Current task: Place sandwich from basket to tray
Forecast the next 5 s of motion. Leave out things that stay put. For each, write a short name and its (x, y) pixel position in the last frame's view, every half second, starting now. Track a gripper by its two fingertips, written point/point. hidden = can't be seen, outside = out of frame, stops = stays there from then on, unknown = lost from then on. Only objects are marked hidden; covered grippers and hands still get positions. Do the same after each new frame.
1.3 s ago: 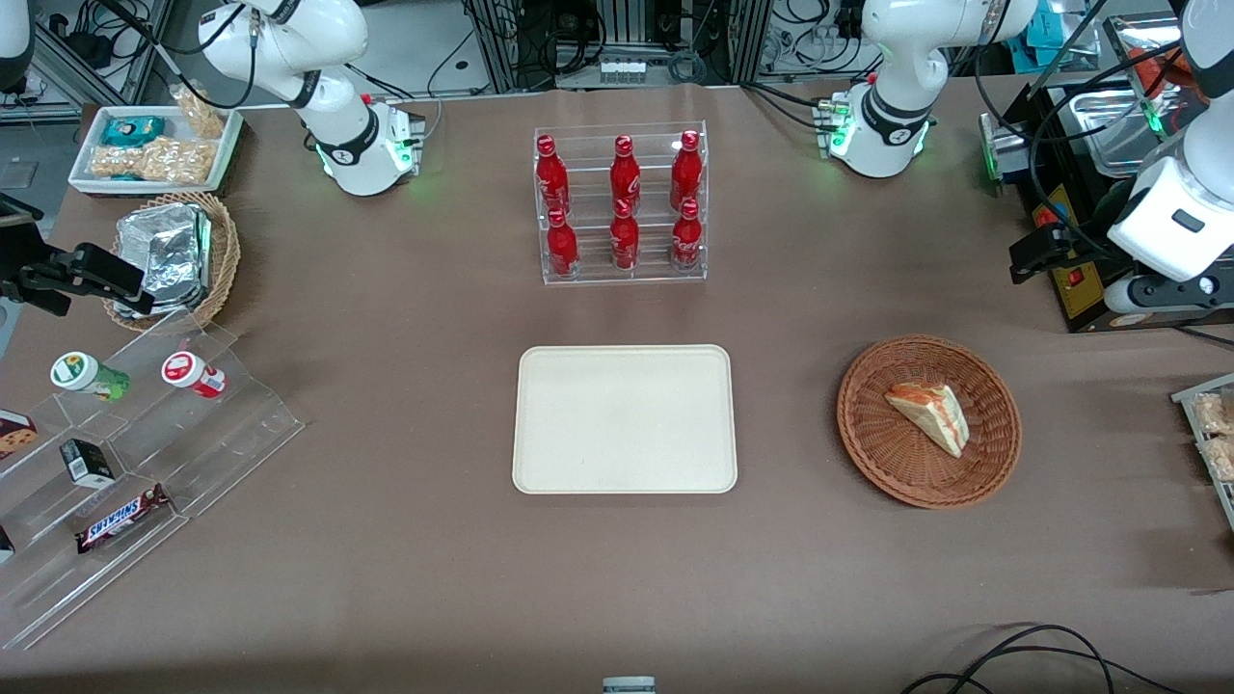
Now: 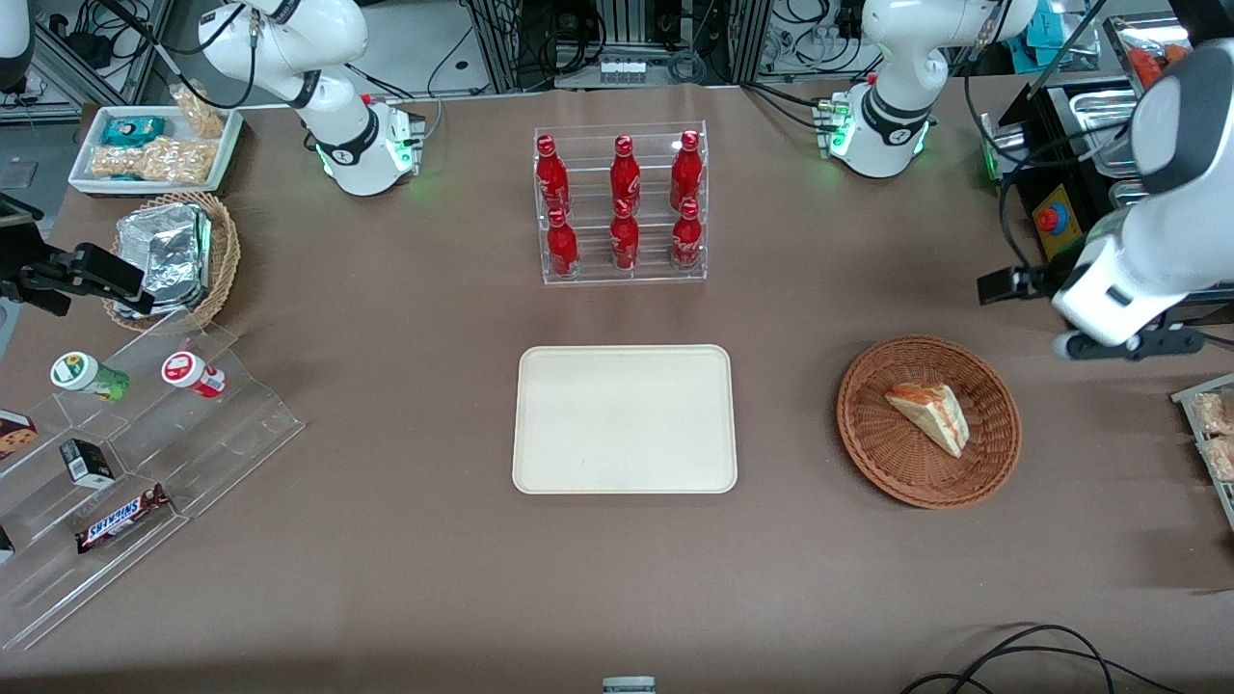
triangular sandwich: (931, 414) (931, 414) (931, 414) (931, 414) (937, 404) (859, 415) (770, 428) (662, 434) (644, 430) (625, 427) (619, 426)
gripper: (985, 297)/(1057, 292) (942, 376)/(1001, 366) (933, 410)/(968, 371) (923, 423)/(944, 380) (932, 399)/(939, 386) (911, 388)/(916, 381) (769, 402)/(777, 398) (656, 405)/(664, 403) (619, 401)/(630, 400) (611, 390)/(659, 382) (713, 380)/(773, 358)

